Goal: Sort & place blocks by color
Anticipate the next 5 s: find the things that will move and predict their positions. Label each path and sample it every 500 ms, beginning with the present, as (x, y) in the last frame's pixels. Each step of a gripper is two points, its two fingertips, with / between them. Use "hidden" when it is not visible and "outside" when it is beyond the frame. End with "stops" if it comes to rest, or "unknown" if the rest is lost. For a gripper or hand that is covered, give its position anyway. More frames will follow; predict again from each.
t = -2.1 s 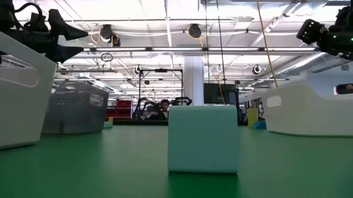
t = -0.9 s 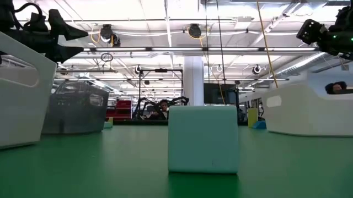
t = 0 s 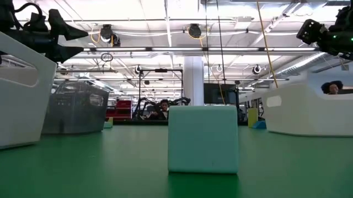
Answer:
robot's right gripper: (304, 40)/(317, 45) (304, 40)/(317, 45) (304, 40)/(317, 45) (304, 40)/(318, 45) (298, 36)/(305, 46) (295, 39)/(298, 52) (293, 26)/(292, 41) (272, 18)/(277, 29) (245, 38)/(251, 46) (244, 79)/(252, 82) (245, 99)/(257, 103)

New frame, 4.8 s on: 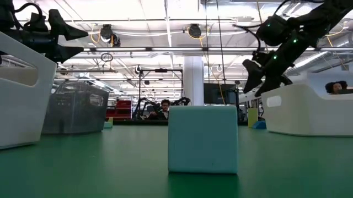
green cylinder block: (253, 118) (253, 118) (252, 118) (249, 115) (229, 73) (250, 49) (286, 49) (311, 66) hidden hidden hidden
robot's left gripper: (85, 48)/(89, 34) (85, 48)/(89, 34) (85, 48)/(89, 34) (85, 48)/(89, 34) (85, 48)/(89, 34) (85, 48)/(89, 34) (85, 48)/(89, 34) (85, 48)/(89, 34) (85, 48)/(89, 34) (85, 48)/(89, 34) (73, 20)/(71, 2)
robot's right gripper: (244, 93)/(255, 97) (244, 105)/(257, 109) (242, 115)/(253, 117) (244, 115)/(250, 117) (221, 66)/(224, 71) (240, 36)/(241, 47) (305, 45)/(307, 59) (296, 73)/(299, 81) (313, 88)/(313, 96) (300, 78)/(302, 91) (247, 45)/(253, 57)

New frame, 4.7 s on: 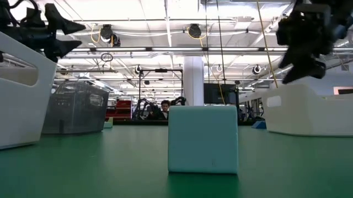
green arch block: (108, 122) (108, 122) (108, 122) (108, 122) (108, 122) (108, 122) (109, 122) (117, 122) stops
robot's left gripper: (83, 41)/(86, 27) (67, 12)/outside (89, 30)/(94, 14) (105, 78)/(115, 74) (95, 104)/(105, 103) (89, 117)/(99, 118) (92, 123)/(100, 125) (96, 127)/(97, 127) (99, 118)/(102, 118) (94, 111)/(106, 109) (93, 120)/(107, 118)
robot's right gripper: (275, 64)/(279, 79) (240, 38)/(248, 49) (240, 34)/(248, 43) (237, 43)/(246, 51) (233, 56)/(243, 62) (233, 57)/(243, 63) (233, 57)/(243, 63) (233, 57)/(242, 62) stops

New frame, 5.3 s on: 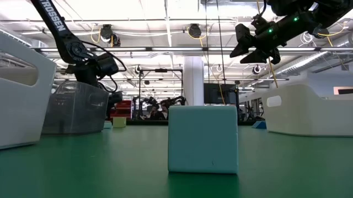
grey-beige block: hidden hidden hidden hidden hidden (165, 30) (173, 29) (185, 26) (187, 27) (200, 37) hidden
robot's left gripper: (97, 122)/(110, 119) (100, 123)/(113, 121) (101, 127)/(111, 127) (104, 115)/(111, 114) (143, 62)/(147, 57) (162, 36)/(165, 28) (171, 34)/(174, 26) (186, 32)/(189, 22) (188, 31)/(191, 19) (185, 46)/(191, 29) (164, 84)/(174, 73)
robot's right gripper: (231, 56)/(240, 62) (232, 58)/(241, 63) (233, 62)/(243, 66) (234, 62)/(244, 67) (219, 45)/(226, 55) (200, 29)/(204, 41) (189, 17)/(188, 36) (187, 11)/(185, 32) (186, 18)/(186, 27) (193, 27)/(194, 36) (265, 13)/(264, 28)

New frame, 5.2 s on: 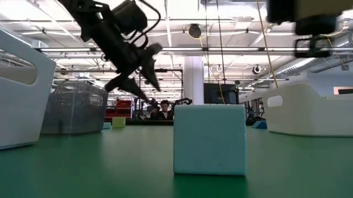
green arch block: (119, 122) (119, 122) (118, 122) (117, 122) (114, 122) (113, 120) (124, 101) (155, 56) (170, 20) (171, 5) (170, 3)
robot's left gripper: (148, 99)/(159, 91) (127, 110)/(139, 105) (119, 111)/(132, 108) (113, 115)/(126, 112) (109, 127)/(123, 126) (110, 127)/(117, 127) (125, 105)/(132, 103) (158, 61)/(163, 55) (174, 21)/(176, 12) (176, 5)/outside (176, 2)/outside
robot's right gripper: outside/(327, 4) outside outside outside outside outside outside outside outside/(227, 10) outside/(218, 17) outside/(217, 12)

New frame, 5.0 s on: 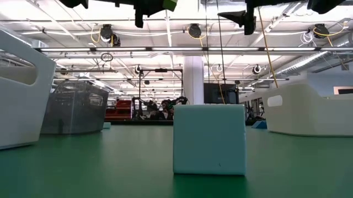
green arch block: (170, 3) (171, 2) (177, 3) (183, 2) (189, 3) (220, 13) (250, 23) (285, 37) (320, 66) (333, 92) hidden
robot's left gripper: (176, 1)/outside (176, 0)/outside (183, 2)/outside (188, 2)/outside (187, 7)/outside (185, 12)/outside (184, 23)/(190, 2) (182, 30)/(189, 11) (176, 53)/(185, 38) (146, 93)/(157, 86) (104, 110)/(117, 110)
robot's right gripper: outside/(217, 11) outside/(201, 10) outside/(179, 3) outside outside (187, 6)/(188, 14) (217, 17)/(218, 26) (268, 30)/(268, 41) (298, 62)/(299, 70) (302, 66)/(303, 83) (301, 65)/(301, 82)

